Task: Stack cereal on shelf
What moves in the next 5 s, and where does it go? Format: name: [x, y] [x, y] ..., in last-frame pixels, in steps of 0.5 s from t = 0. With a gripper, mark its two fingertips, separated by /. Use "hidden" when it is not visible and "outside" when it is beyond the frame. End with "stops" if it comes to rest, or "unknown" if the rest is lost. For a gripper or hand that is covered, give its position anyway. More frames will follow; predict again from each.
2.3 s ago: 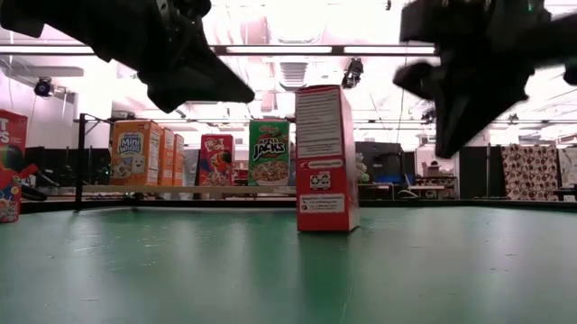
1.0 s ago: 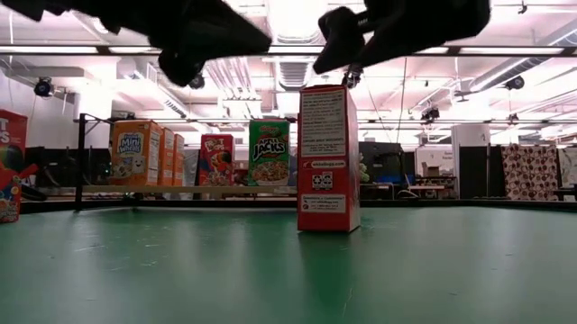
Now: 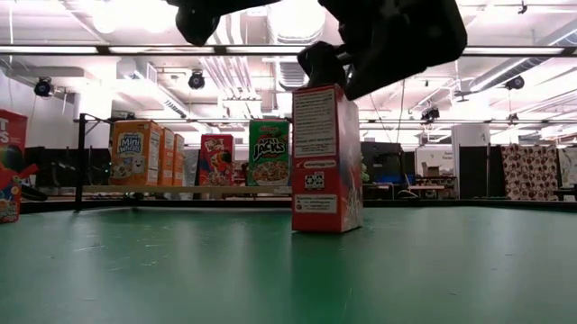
red Froot Loops cereal box: [327, 158] [330, 157] [316, 151] [234, 93] [223, 107] [212, 120] [203, 134] [205, 150] [208, 153] stops
robot's right gripper: [348, 96]/[307, 106] [349, 114]/[317, 123] [330, 106]/[312, 115] [250, 64]/[250, 68] [210, 69]/[213, 71] [206, 91]/[210, 93] [206, 112]/[210, 112] [204, 121]/[209, 122] [203, 122]/[210, 123] [223, 68]/[225, 75] [223, 79]/[216, 92]

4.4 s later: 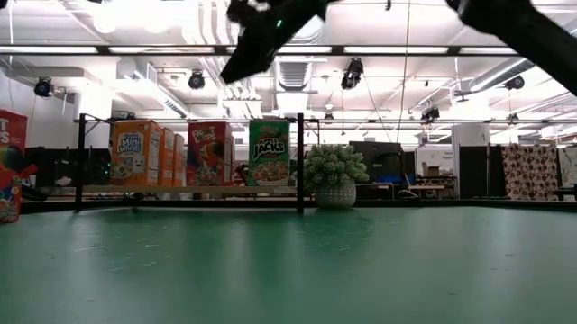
robot's left gripper: outside outside outside [200, 26]/[199, 21] [205, 85]/[201, 84] [214, 123]/[208, 121] [214, 128]/[209, 127] [212, 129]/[208, 129] [215, 112]/[212, 113] [210, 121]/[207, 121] [213, 134]/[211, 135]
robot's right gripper: [220, 80]/[223, 84] [222, 75]/[217, 87] [247, 57]/[239, 70] [280, 64]/[273, 71] [300, 63]/[294, 68] [303, 71]/[298, 75] stops

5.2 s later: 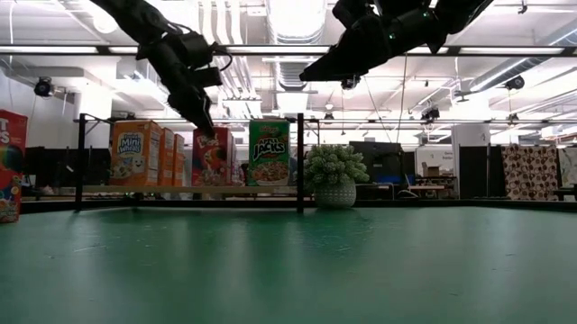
red Froot Loops cereal box: [7, 167] [7, 167] [7, 167] [7, 167] [7, 167] [7, 167] [7, 167] [22, 160] [96, 130] [171, 100] [199, 117]
robot's left gripper: [214, 134]/[212, 134] [214, 134]/[211, 134] [210, 129]/[207, 129] [195, 100]/[200, 87] [73, 64]/[95, 46] outside/[4, 74] outside outside [44, 73]/[53, 66] [179, 58]/[176, 57] [205, 90]/[199, 88]

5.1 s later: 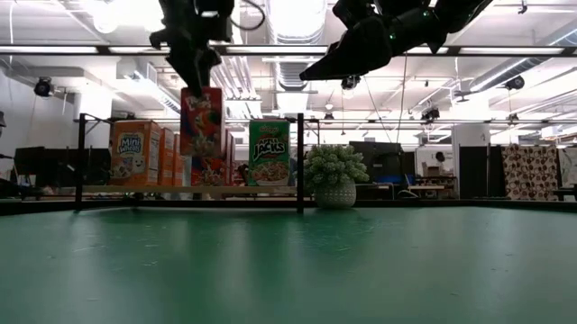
red Froot Loops cereal box: [202, 122] [202, 149] [203, 150] [204, 151] stops
robot's left gripper: [205, 96]/[198, 94] [208, 124]/[200, 122] [210, 126]/[202, 124] [210, 126]/[203, 125] [208, 127]/[201, 125] [210, 117]/[201, 114] [200, 89]/[195, 87] [178, 126]/[178, 126] [182, 127]/[182, 127] [207, 112]/[207, 112] [193, 119]/[193, 119]

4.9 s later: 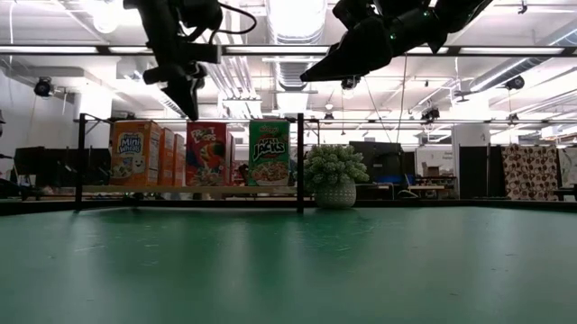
robot's left gripper: [195, 119]/[195, 119] [193, 119]/[193, 119] [200, 101]/[200, 101] [208, 72]/[208, 72] [170, 67]/[170, 67] [151, 64]/[151, 64] [138, 68]/[138, 68] [140, 75]/[140, 75] [145, 82]/[145, 82] stops
robot's right gripper: [305, 74]/[300, 78] [305, 74]/[300, 78] [305, 75]/[300, 78] [307, 78]/[301, 81] [320, 103]/[315, 108] [355, 77]/[347, 85] [412, 47]/[401, 57] [436, 49]/[427, 59] [446, 48]/[436, 58] [463, 29]/[445, 42] [460, 32]/[444, 43]

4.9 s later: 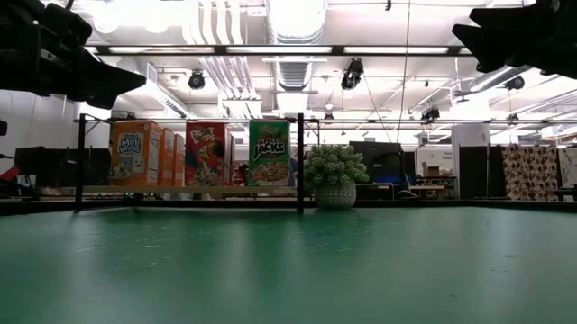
robot's right gripper: [460, 32]/[444, 44] [459, 34]/[443, 46] [457, 43]/[441, 54] stops

